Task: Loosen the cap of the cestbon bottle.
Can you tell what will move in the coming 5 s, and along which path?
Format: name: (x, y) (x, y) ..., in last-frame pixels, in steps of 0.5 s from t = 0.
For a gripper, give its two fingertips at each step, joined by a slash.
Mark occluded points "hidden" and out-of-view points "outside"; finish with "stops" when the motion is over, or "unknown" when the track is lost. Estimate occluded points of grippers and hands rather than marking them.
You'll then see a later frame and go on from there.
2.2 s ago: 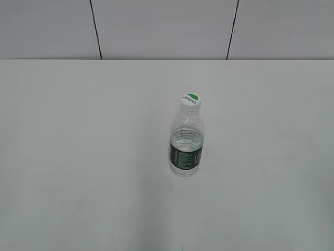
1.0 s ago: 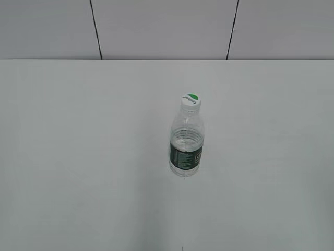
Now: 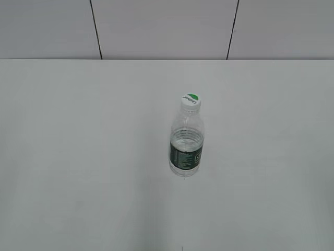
robot's left gripper: outside outside outside (6, 44)/(36, 51) (58, 72)/(81, 83) (111, 123)/(124, 140) (140, 130)/(146, 149) (162, 139)/(167, 159) (187, 135)/(192, 157) (190, 141)/(195, 159) (191, 142)/(195, 158)

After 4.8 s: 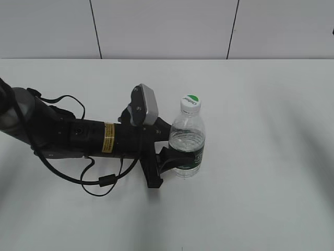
white and green bottle cap: (190, 103) (190, 103) (190, 103) (190, 103) (190, 103) (190, 103) (190, 103) (191, 103) (192, 103) (192, 102) (192, 96)
robot's right gripper: outside outside outside outside (281, 80)/(308, 79) (193, 75)/(215, 70) (179, 99)/(200, 93) (181, 101)/(201, 96) (183, 107)/(198, 103) (192, 111)/(193, 98) (198, 106)/(189, 92)

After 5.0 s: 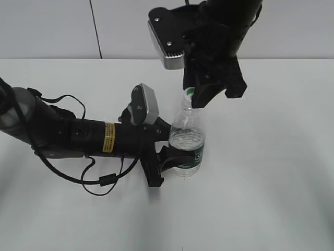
white and green bottle cap: (192, 96) (187, 71) (197, 67) (233, 81) (258, 131) (255, 146) (246, 153) (242, 158) stops
robot's left gripper: (191, 142)/(195, 157) (190, 142)/(195, 157) (190, 142)/(195, 157) (190, 142)/(195, 157) (190, 142)/(195, 157) (190, 142)/(195, 157) (190, 142)/(195, 157) (190, 141)/(195, 157) (178, 138)/(183, 157) (154, 130)/(159, 148) (69, 99)/(83, 114)
robot's right gripper: (198, 106)/(189, 92) (189, 80)/(183, 65) (177, 69)/(193, 66) (237, 81)/(254, 76) (255, 136)/(271, 134) (239, 155)/(253, 153) (233, 157)/(250, 154) (229, 157)/(254, 153) (231, 153)/(256, 149) (236, 128)/(262, 123) (258, 90)/(285, 77)

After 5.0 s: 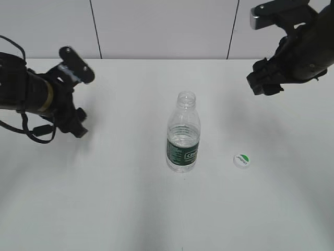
robot's left gripper: (77, 100)/(91, 115) (37, 135)/(56, 147) (29, 128)/(50, 139) (0, 119)/(25, 128) outside outside outside outside stops
robot's right gripper: (256, 92)/(282, 80) (294, 57)/(325, 45) (324, 68)/outside (319, 60)/outside outside outside outside stops

